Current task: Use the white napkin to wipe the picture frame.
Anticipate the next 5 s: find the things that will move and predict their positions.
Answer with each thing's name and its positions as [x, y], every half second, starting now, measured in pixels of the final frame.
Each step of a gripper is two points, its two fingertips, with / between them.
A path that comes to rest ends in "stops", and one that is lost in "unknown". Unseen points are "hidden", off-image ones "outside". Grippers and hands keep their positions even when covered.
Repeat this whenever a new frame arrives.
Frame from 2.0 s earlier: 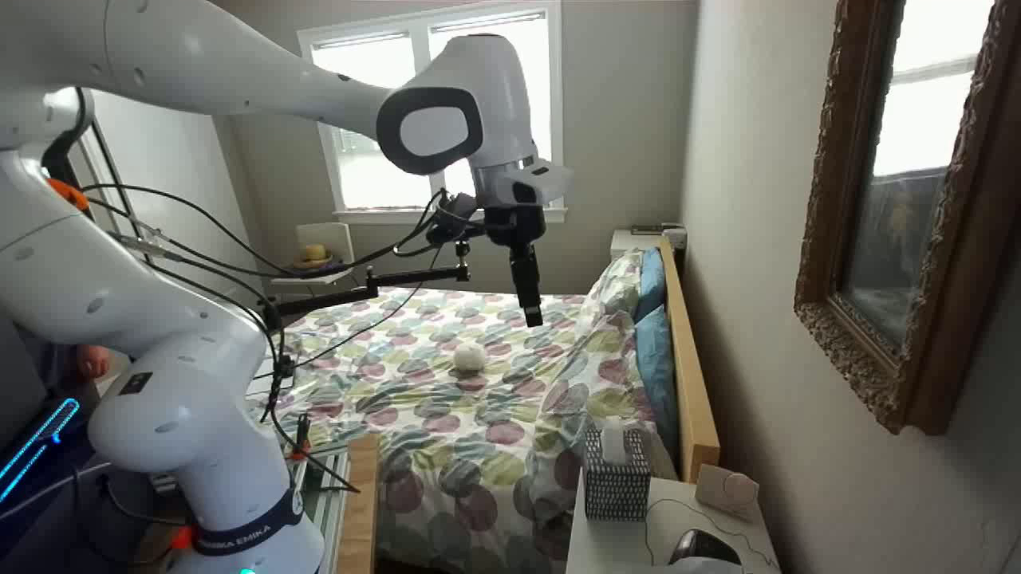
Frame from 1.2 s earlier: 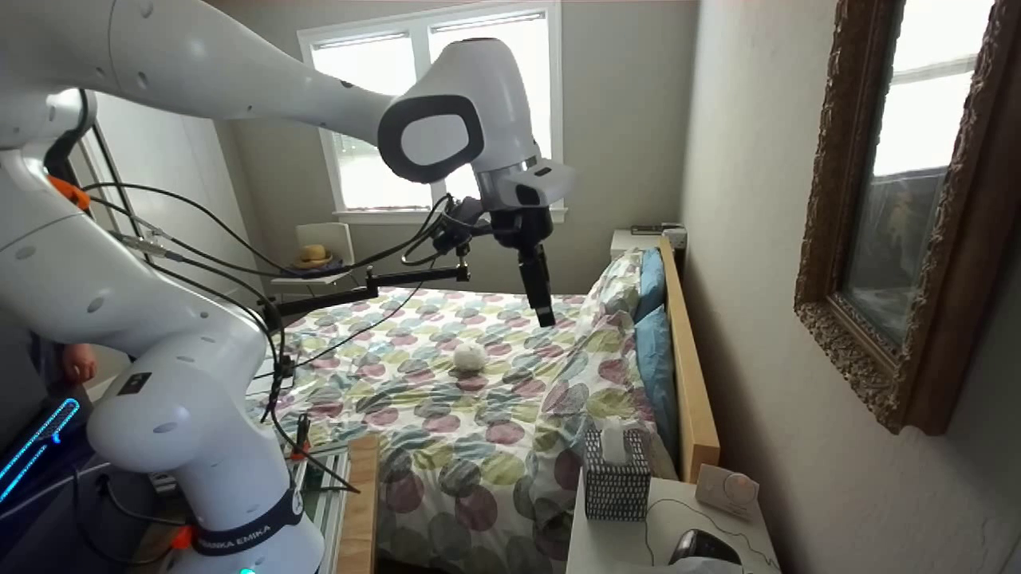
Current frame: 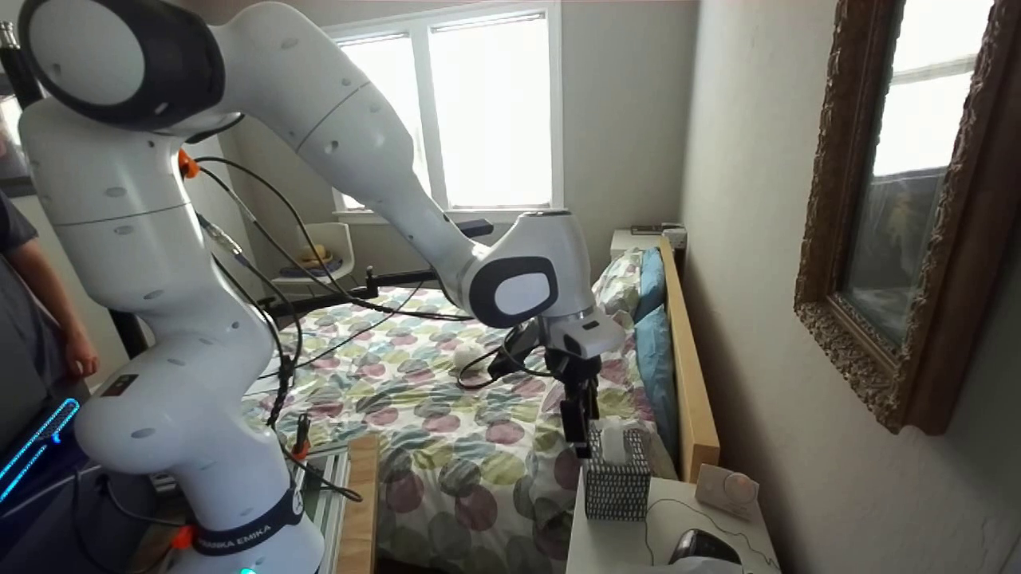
gripper: [586, 456]/[594, 420] [583, 473]/[592, 437] [585, 530]/[595, 491] [595, 569]/[607, 531] outside/[612, 540] outside outside outside outside outside outside

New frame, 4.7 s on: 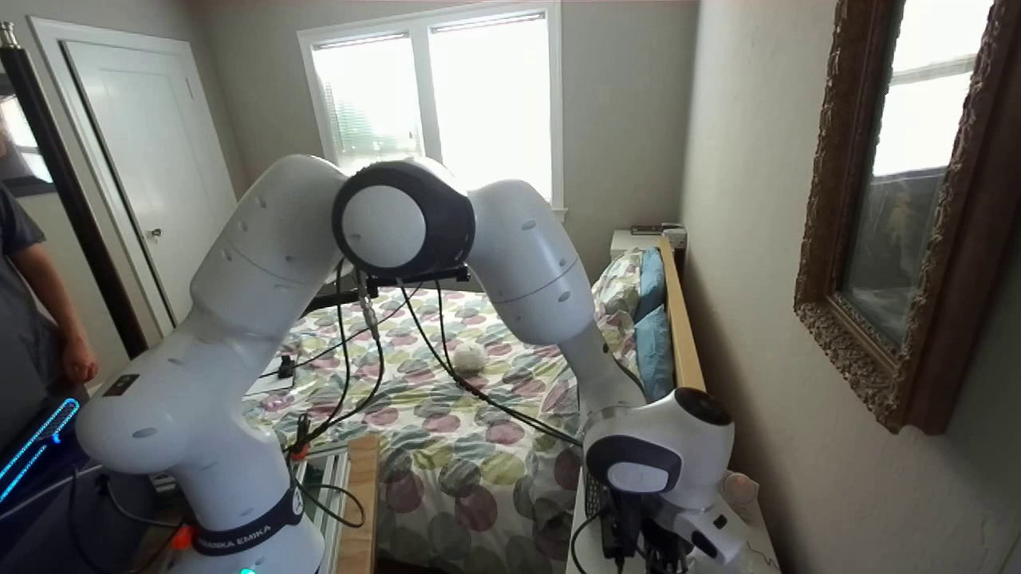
white napkin: hidden hidden hidden [749, 544] [777, 492] [792, 433] [799, 423] [813, 357] [825, 307] [844, 302] [860, 348]
gripper: outside [648, 570]/[648, 570] [667, 566]/[667, 566] [714, 521]/[714, 520] [732, 432]/[732, 432] [745, 379]/[745, 379] [752, 373]/[752, 372] [766, 342]/[765, 342] [799, 241]/[798, 241] [824, 253]/[823, 253] [858, 312]/[857, 311]

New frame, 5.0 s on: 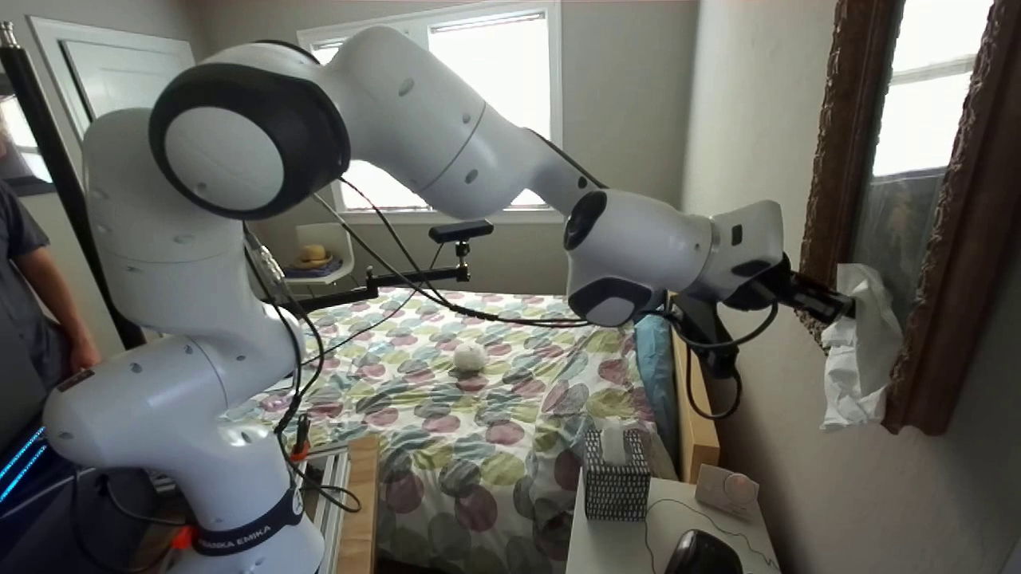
white napkin: [860, 348] [857, 395] [860, 366] [863, 331] [852, 346] [831, 379] [851, 349] [869, 301] [886, 223] [899, 170] [905, 158]
gripper: [858, 312]/[857, 311] [868, 371]/[868, 370] [873, 345]/[873, 345] [895, 291]/[894, 290] [836, 310]/[836, 309] [821, 343]/[820, 342] [838, 317]/[837, 316] [869, 263]/[869, 263] [886, 179]/[885, 179] [886, 71]/[885, 71] [892, 39]/[891, 39]

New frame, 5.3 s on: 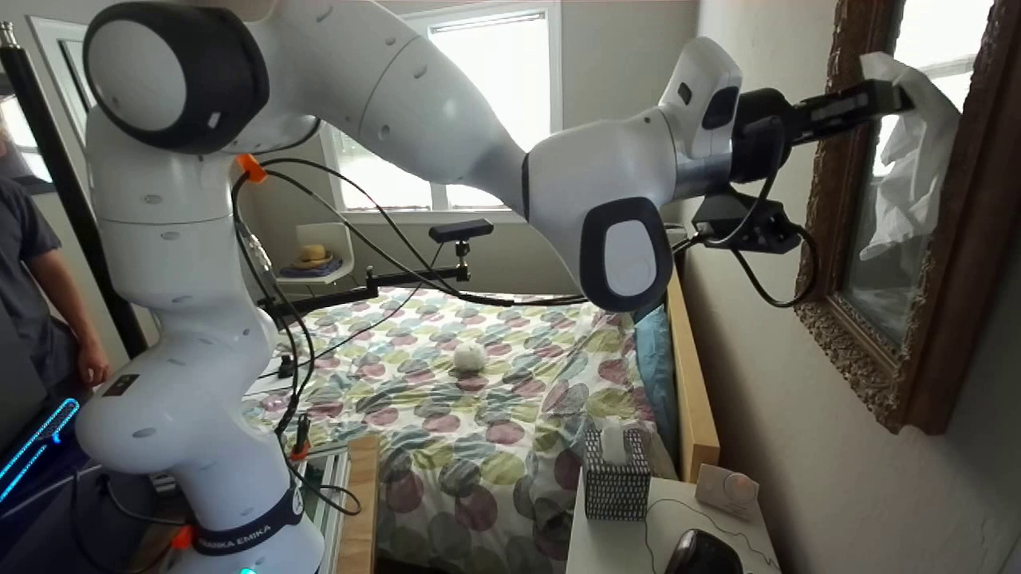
white napkin: [909, 150] [899, 208] [891, 265] [874, 321] [856, 372] [852, 383] [856, 359] [876, 302] [899, 213] [921, 117] [931, 63]
gripper: [914, 93]/[913, 94] [933, 163]/[932, 164] [929, 222]/[928, 222] [907, 286]/[906, 286] [868, 343]/[867, 342] [882, 352]/[882, 352] [904, 325]/[904, 324] [935, 253]/[934, 253] [962, 163]/[961, 163] [980, 42]/[979, 42] outside

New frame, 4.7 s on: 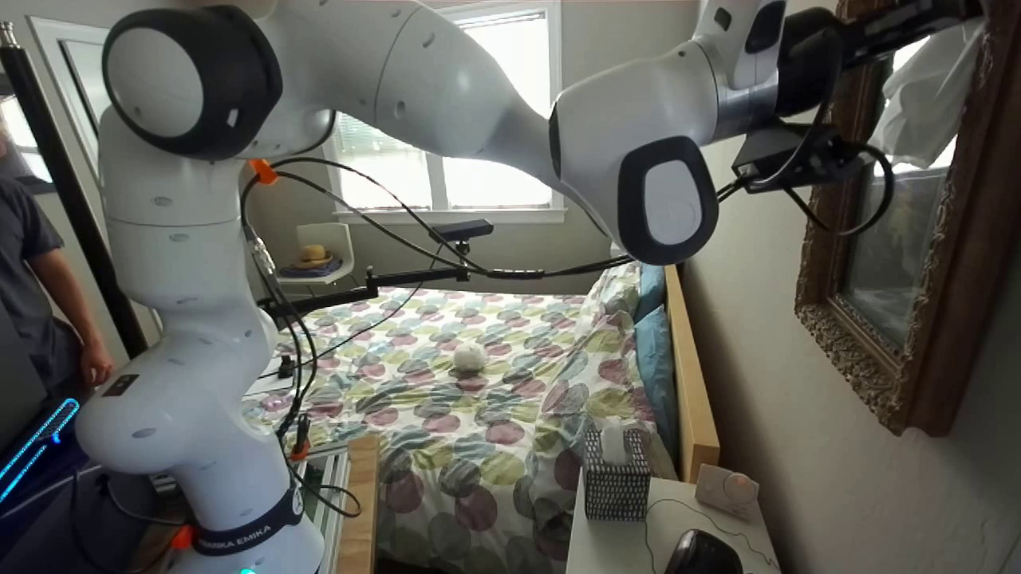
white napkin: [928, 84] [932, 52] [937, 50] [933, 103] [911, 172] [881, 245] [861, 312] [833, 394] [774, 471] [747, 505] [726, 523]
gripper: outside outside outside [997, 32]/[996, 33] [961, 126]/[960, 127] [924, 197]/[923, 197] [886, 268]/[885, 268] [838, 354]/[837, 353] [768, 426]/[767, 425] [723, 455]/[723, 454] [715, 493]/[714, 493]

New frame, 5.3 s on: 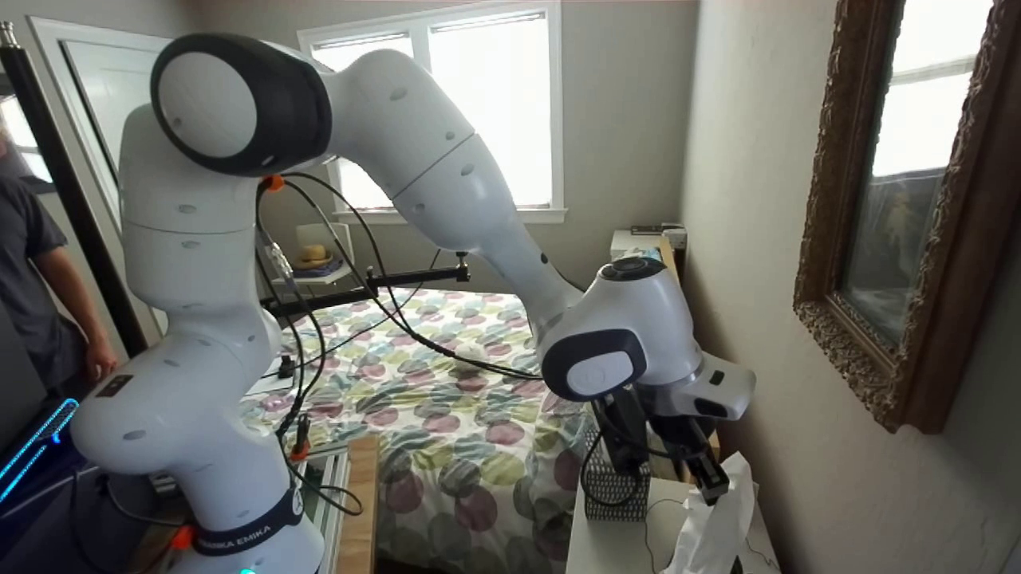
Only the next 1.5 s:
gripper: [714, 501]/[705, 487] [723, 495]/[697, 456] [656, 441]/[622, 394] [614, 444]/[578, 395]

